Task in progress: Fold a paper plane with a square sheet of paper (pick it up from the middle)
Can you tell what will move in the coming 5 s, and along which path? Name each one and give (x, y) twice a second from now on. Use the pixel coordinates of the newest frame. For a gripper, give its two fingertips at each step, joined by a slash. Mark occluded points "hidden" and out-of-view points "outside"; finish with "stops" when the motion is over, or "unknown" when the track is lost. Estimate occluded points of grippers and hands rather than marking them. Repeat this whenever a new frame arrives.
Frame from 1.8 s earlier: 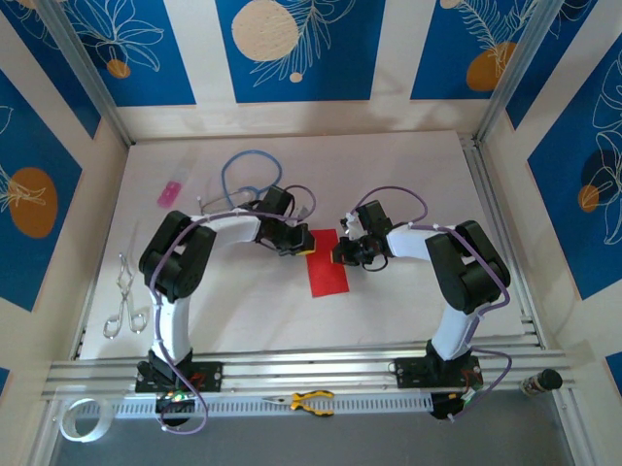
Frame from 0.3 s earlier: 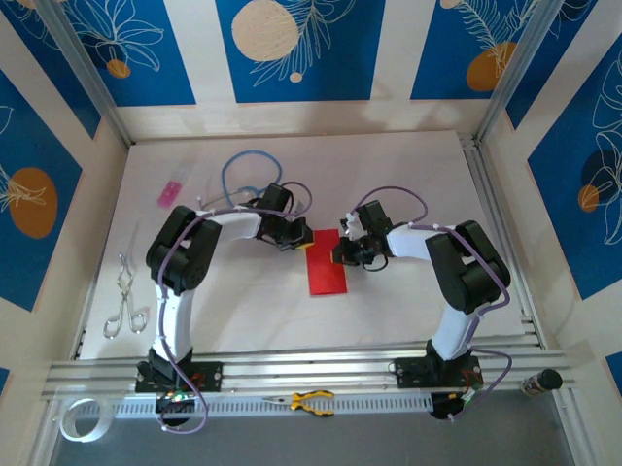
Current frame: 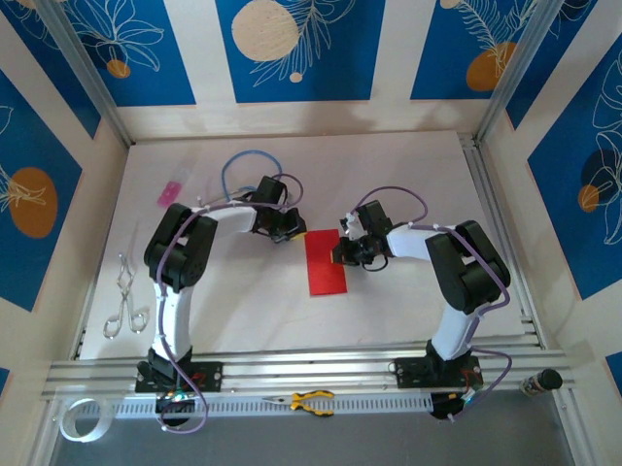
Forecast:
robot's left gripper: (303, 233)/(305, 232) (299, 229)/(302, 227) (313, 226)/(314, 225) (308, 230)/(310, 229) (308, 225)/(312, 224) (319, 273)/(321, 272) (315, 290)/(318, 290) (300, 271)/(304, 271) (308, 243)/(311, 242) (307, 241)/(310, 240) (303, 245)/(306, 244)
robot's right gripper: (334, 260)/(334, 260) (334, 260)/(334, 260) (334, 260)/(334, 260) (334, 260)/(334, 260) (334, 260)/(334, 260) (334, 260)/(334, 260) (334, 260)/(334, 260) (329, 266)/(330, 266) (348, 255)/(355, 258) (341, 278)/(350, 284) (341, 290)/(350, 296)

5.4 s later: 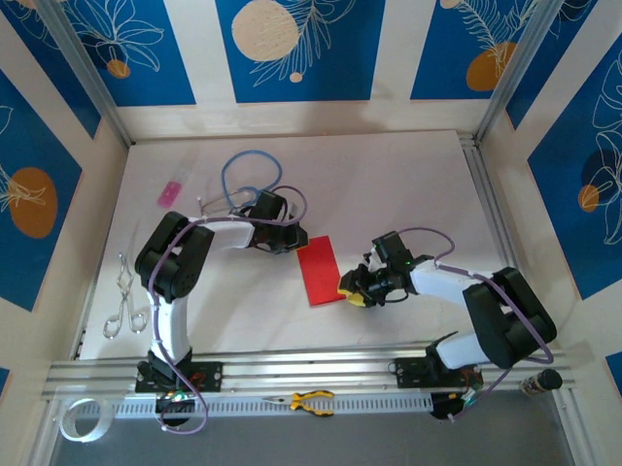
red paper sheet: (320, 271) (321, 270) (327, 266) (328, 264) (328, 264) (327, 263) stops
robot's left gripper: (304, 245)/(306, 244) (305, 245)/(308, 244) (314, 238)/(317, 237) (315, 237)/(318, 237) (315, 237)/(318, 236) (316, 236)/(319, 235) (317, 234)/(320, 234) (311, 218)/(321, 217) (287, 229)/(300, 231) (243, 232)/(274, 236) (276, 248)/(294, 253)
robot's right gripper: (340, 291)/(349, 298) (337, 286)/(345, 292) (334, 277)/(341, 283) (335, 277)/(343, 284) (336, 273)/(345, 282) (337, 268)/(345, 276) (335, 262)/(341, 268) (337, 262)/(338, 263) stops

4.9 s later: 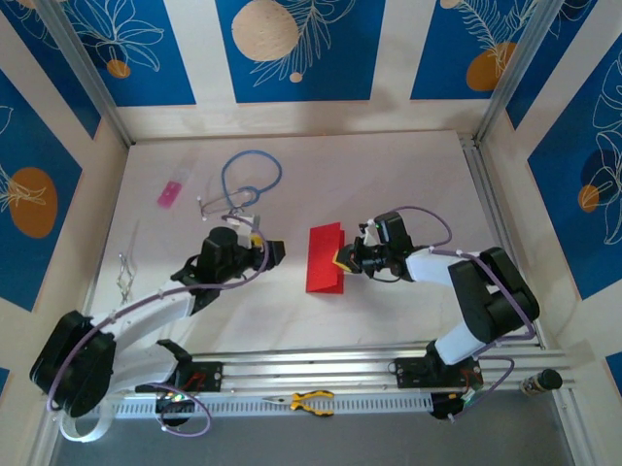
robot's left gripper: (263, 240)/(283, 243) (298, 262)/(310, 274) (326, 283)/(336, 305) (332, 275)/(343, 293) (332, 278)/(339, 291) (333, 281)/(337, 287) (335, 283)/(336, 284) stops
robot's right gripper: (335, 260)/(335, 260) (335, 261)/(335, 262) (336, 261)/(337, 262) (337, 262)/(337, 262) (337, 260)/(338, 261) (337, 260)/(338, 261) (338, 262)/(338, 262) (339, 262)/(341, 264) (356, 263)/(362, 269) (353, 283)/(354, 283) (344, 289)/(344, 289)

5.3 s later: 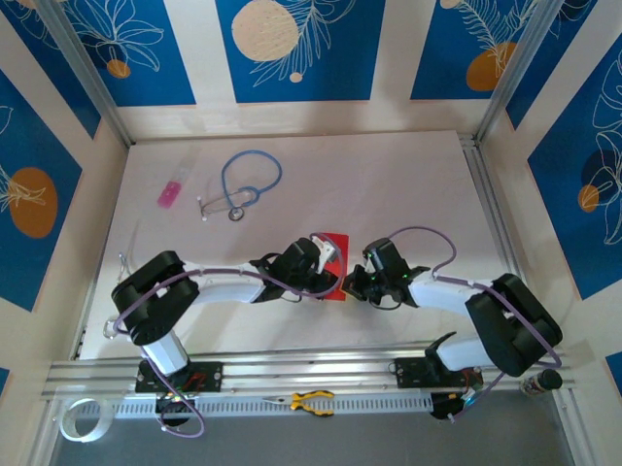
robot's left gripper: (334, 281)/(335, 281) (336, 279)/(336, 279) (339, 277)/(339, 277) (339, 277)/(339, 277) (334, 271)/(334, 271) (327, 270)/(328, 270) (323, 268)/(323, 268) stops

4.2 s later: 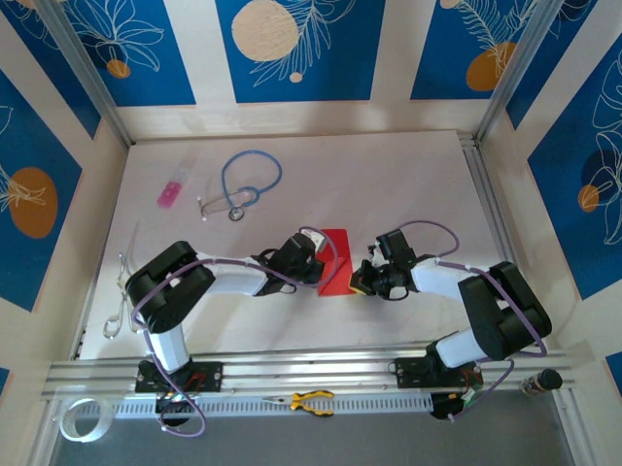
robot's right gripper: (352, 285)/(353, 286) (353, 286)/(353, 286) (353, 286)/(353, 286) (353, 274)/(353, 274) (338, 268)/(338, 268) (332, 267)/(332, 267) (334, 272)/(334, 272) (340, 259)/(340, 259) (345, 264)/(346, 264) (350, 259)/(350, 260) (359, 248)/(359, 248)

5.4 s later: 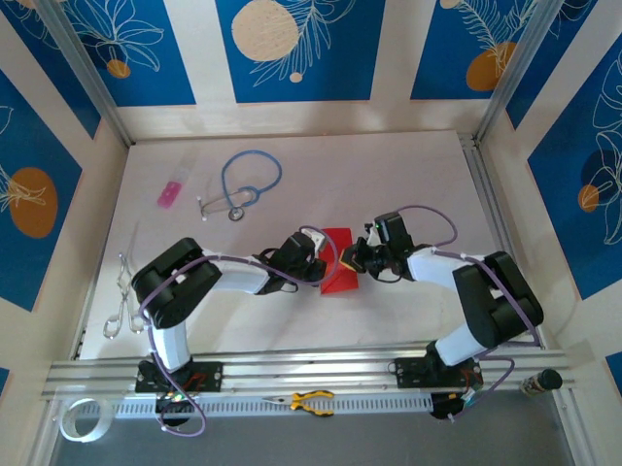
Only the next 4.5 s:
robot's left gripper: (322, 267)/(322, 267) (322, 267)/(322, 267) (322, 267)/(322, 267) (316, 258)/(323, 260) (338, 271)/(338, 271) (340, 278)/(341, 278) (336, 283)/(337, 283) (332, 286)/(332, 286) (322, 292)/(322, 292) (335, 279)/(335, 279)

